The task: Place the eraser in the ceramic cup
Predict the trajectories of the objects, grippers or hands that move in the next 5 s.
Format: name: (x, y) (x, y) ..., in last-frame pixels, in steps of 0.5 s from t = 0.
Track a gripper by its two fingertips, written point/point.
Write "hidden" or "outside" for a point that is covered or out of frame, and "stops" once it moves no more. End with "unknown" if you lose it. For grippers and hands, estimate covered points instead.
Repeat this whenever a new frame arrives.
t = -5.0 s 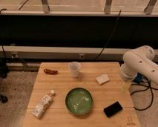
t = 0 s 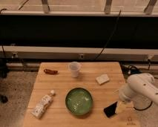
robot's right gripper: (116, 112)/(115, 94) (116, 114)/(114, 96) (115, 115)/(113, 97) (115, 116)/(113, 97) (115, 116)/(114, 98) (116, 117)/(114, 99) (117, 118)/(115, 100) (117, 119)/(115, 100) (117, 119)/(115, 101) (116, 119)/(113, 100) (114, 116)/(111, 103)

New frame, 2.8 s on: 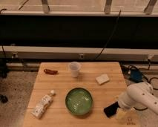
black rectangular eraser: (113, 109) (113, 109) (113, 109) (113, 109) (113, 109) (113, 108) (113, 106) (112, 105) (112, 103) (112, 101) (111, 99)
robot's right gripper: (116, 118)/(114, 99) (117, 119)/(115, 100) (118, 119)/(115, 101) (117, 119)/(114, 100) (115, 118)/(111, 100) (113, 113)/(111, 106) (114, 110)/(113, 107) (115, 108)/(114, 105) (116, 105)/(115, 103) (116, 103)/(115, 101) (115, 101)/(114, 99)

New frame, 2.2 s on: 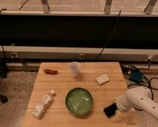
black rectangular eraser: (113, 109) (113, 107) (112, 106) (112, 104) (112, 102) (112, 100) (111, 98) (111, 97) (111, 95) (110, 93) (110, 91)
robot's right gripper: (114, 116)/(111, 103) (113, 111)/(112, 108) (114, 109)/(114, 107) (115, 107)/(115, 104) (116, 104)/(115, 102) (115, 102)/(114, 99) (114, 100)/(113, 98) (113, 98)/(112, 96) (112, 97)/(111, 95) (111, 94)/(110, 92) (109, 90)/(108, 88)

